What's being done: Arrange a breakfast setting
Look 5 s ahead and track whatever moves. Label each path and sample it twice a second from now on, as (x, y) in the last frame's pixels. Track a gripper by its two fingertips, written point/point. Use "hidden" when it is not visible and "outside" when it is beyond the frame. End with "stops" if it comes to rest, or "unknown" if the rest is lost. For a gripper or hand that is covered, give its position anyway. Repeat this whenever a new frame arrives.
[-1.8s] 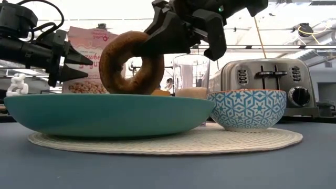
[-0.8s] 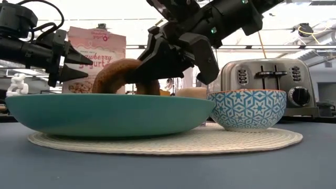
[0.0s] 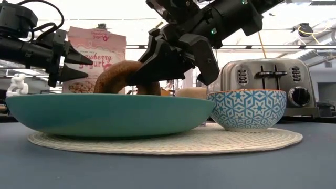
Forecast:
brown bagel: (128, 92) (128, 98) (128, 100) (128, 104) hidden hidden hidden hidden hidden hidden hidden
robot's right gripper: (127, 82)/(126, 79) (128, 86)/(127, 80) (130, 89)/(129, 83) (134, 95)/(134, 91) (133, 94)/(134, 90) (133, 94)/(134, 89) (133, 94)/(134, 89) (133, 92)/(134, 87) (142, 36)/(141, 41) outside/(171, 0) outside

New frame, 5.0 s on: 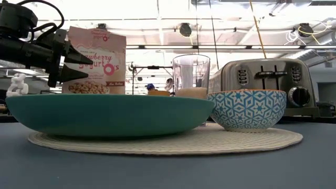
robot's right gripper: outside outside outside outside/(218, 6) outside/(242, 6) outside/(268, 1) outside/(297, 5) outside outside outside outside

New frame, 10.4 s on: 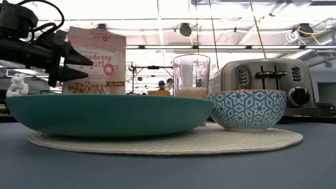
robot's left gripper: (89, 76)/(93, 65) (89, 76)/(93, 65) (89, 76)/(93, 65) (89, 76)/(93, 64) (89, 76)/(93, 64) (89, 76)/(93, 64) (89, 75)/(93, 64) (89, 75)/(93, 64) (89, 75)/(93, 63) (93, 64)/(93, 50) (93, 59)/(91, 44)

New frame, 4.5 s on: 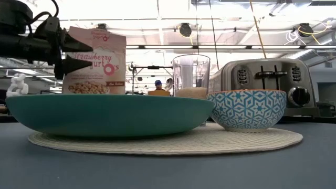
dark red apple: hidden hidden hidden hidden hidden (226, 2) (202, 5) (175, 33) (165, 70) (163, 76) (162, 73)
robot's left gripper: (93, 64)/(93, 50) (93, 59)/(91, 44) (92, 58)/(89, 42) (92, 57)/(88, 41) (92, 57)/(88, 41) (92, 57)/(88, 42) (92, 57)/(88, 42) (92, 58)/(88, 42) (92, 59)/(88, 43) (92, 62)/(88, 47) (92, 62)/(88, 47)
robot's right gripper: outside outside outside outside outside/(306, 15) outside/(218, 16) outside/(192, 24) (150, 18)/(162, 57) (138, 81)/(153, 106) (135, 81)/(150, 107) (120, 41)/(134, 81)

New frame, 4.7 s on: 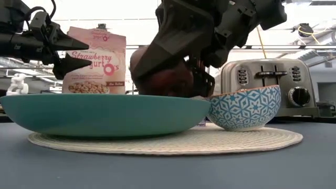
dark red apple: (162, 73) (162, 73) (162, 73) (162, 72) (161, 72) (161, 72) (165, 88) stops
robot's right gripper: (135, 73)/(150, 103) (123, 47)/(135, 83) (138, 80)/(149, 101) (138, 80)/(149, 101) (139, 81)/(148, 100) (139, 81)/(148, 100) (137, 78)/(149, 102) (137, 77)/(148, 101) (128, 64)/(139, 90) (128, 15)/(138, 53) outside/(141, 4)

